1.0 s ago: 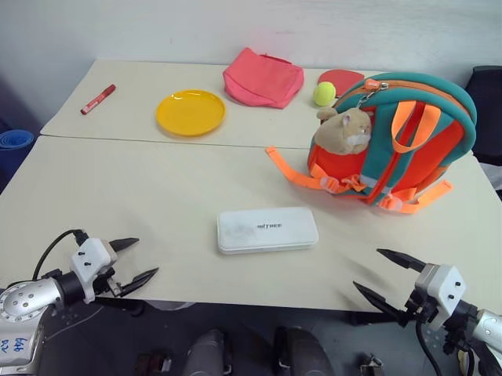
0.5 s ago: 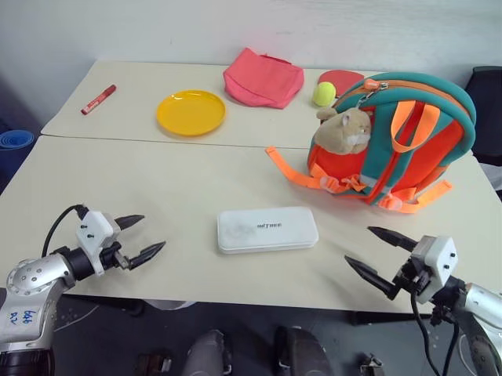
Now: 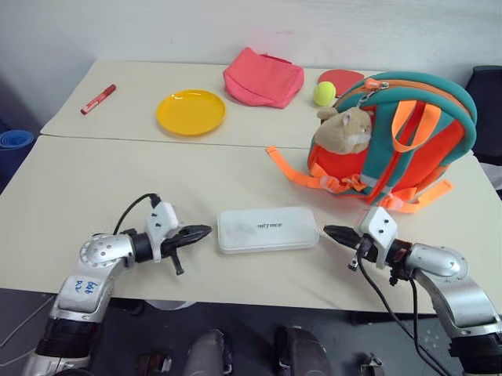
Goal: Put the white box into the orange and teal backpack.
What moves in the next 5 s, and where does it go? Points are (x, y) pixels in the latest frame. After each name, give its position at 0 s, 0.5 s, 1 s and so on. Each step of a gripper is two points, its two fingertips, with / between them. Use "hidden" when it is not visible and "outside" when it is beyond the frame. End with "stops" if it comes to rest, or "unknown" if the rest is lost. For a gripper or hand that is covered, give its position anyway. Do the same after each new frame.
white box: (267, 230) (269, 235) (271, 237) (273, 239) (269, 236) (256, 219) (248, 218) (207, 175) (178, 131) (218, 146) (253, 150)
orange and teal backpack: (391, 139) (395, 140) (395, 140) (396, 143) (398, 146) (392, 141) (393, 138) (380, 143) (366, 170) (369, 190) (376, 193)
plush hamster keychain: (344, 131) (347, 131) (347, 131) (348, 133) (350, 136) (344, 133) (345, 130) (318, 131) (304, 164) (321, 190) (324, 190)
left gripper: (211, 227)/(212, 230) (219, 226)/(219, 230) (193, 222)/(202, 230) (227, 230)/(235, 231) (248, 237)/(254, 234) (232, 233)/(238, 228) (223, 234)/(229, 231) (186, 199)/(191, 192) (162, 161)/(166, 154) (196, 172)/(202, 168) (232, 168)/(238, 168)
right gripper: (324, 227)/(323, 230) (320, 240)/(320, 244) (335, 248)/(334, 251) (325, 242)/(325, 246) (318, 239)/(318, 243) (390, 243)/(376, 255) (375, 188)/(361, 193) (328, 175)/(318, 177) (328, 207)/(319, 209) (360, 229)/(352, 232) (359, 235)/(351, 238)

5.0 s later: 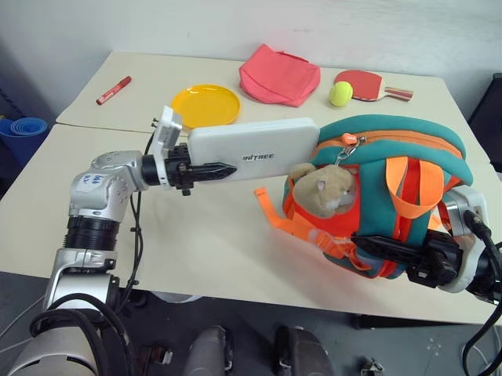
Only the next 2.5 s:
white box: (253, 150) (293, 183) (347, 190) hidden hidden hidden
orange and teal backpack: (376, 193) (386, 201) (387, 200) (384, 199) (382, 195) (376, 194)
plush hamster keychain: (324, 190) (327, 212) (316, 201) (320, 207) (324, 195) (288, 165)
left gripper: (232, 168)/(238, 168) (274, 190)/(278, 198) (327, 192)/(328, 203) (256, 171)/(251, 207) (311, 171)/(310, 218) (284, 154)/(286, 183)
right gripper: (359, 235)/(351, 238) (358, 239)/(349, 242) (349, 234)/(340, 237) (353, 233)/(344, 236) (351, 226)/(342, 229) (349, 229)/(341, 231)

